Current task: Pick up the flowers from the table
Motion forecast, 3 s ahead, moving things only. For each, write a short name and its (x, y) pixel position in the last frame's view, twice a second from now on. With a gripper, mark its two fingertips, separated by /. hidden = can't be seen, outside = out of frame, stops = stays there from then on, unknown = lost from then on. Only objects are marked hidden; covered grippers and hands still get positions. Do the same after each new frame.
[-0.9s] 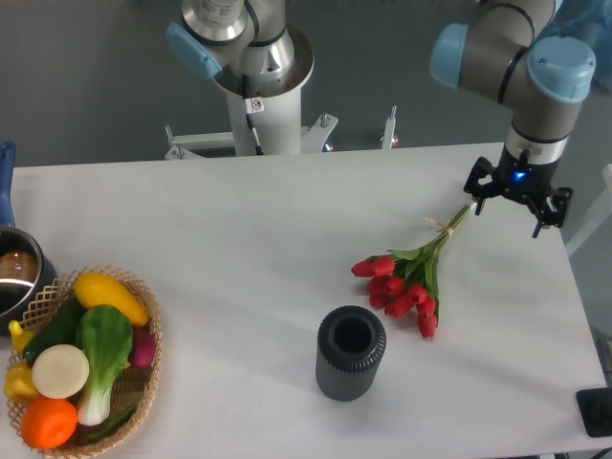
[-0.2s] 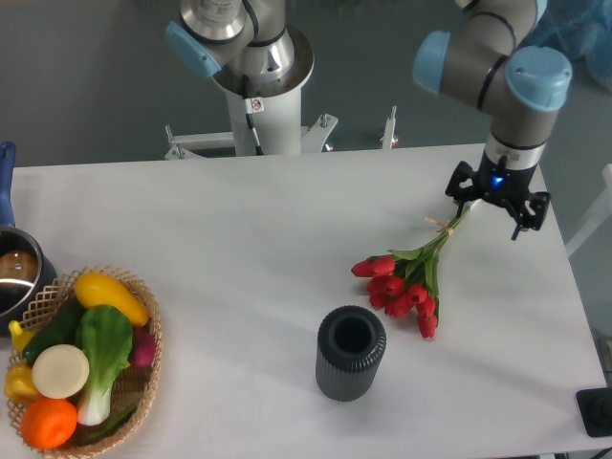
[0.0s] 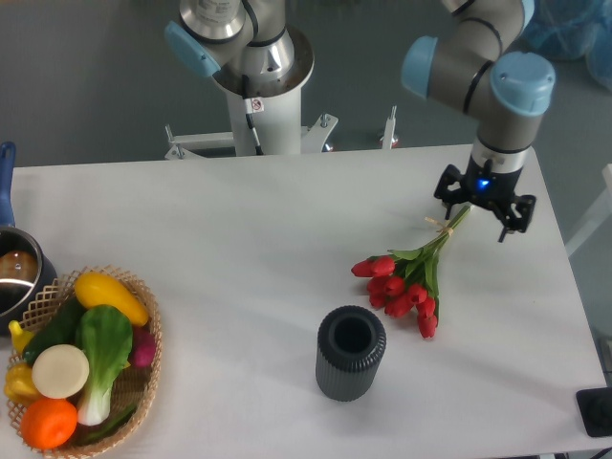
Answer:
red tulip bouquet: (412, 275) (412, 275) (412, 275) (411, 274) (421, 271) (456, 266) (491, 268)
gripper: (502, 236)/(453, 216) (462, 243)/(417, 220) (444, 263)/(403, 238) (435, 279)/(398, 255) (421, 267)/(420, 266) (461, 256)/(461, 256) (501, 257)/(501, 257)

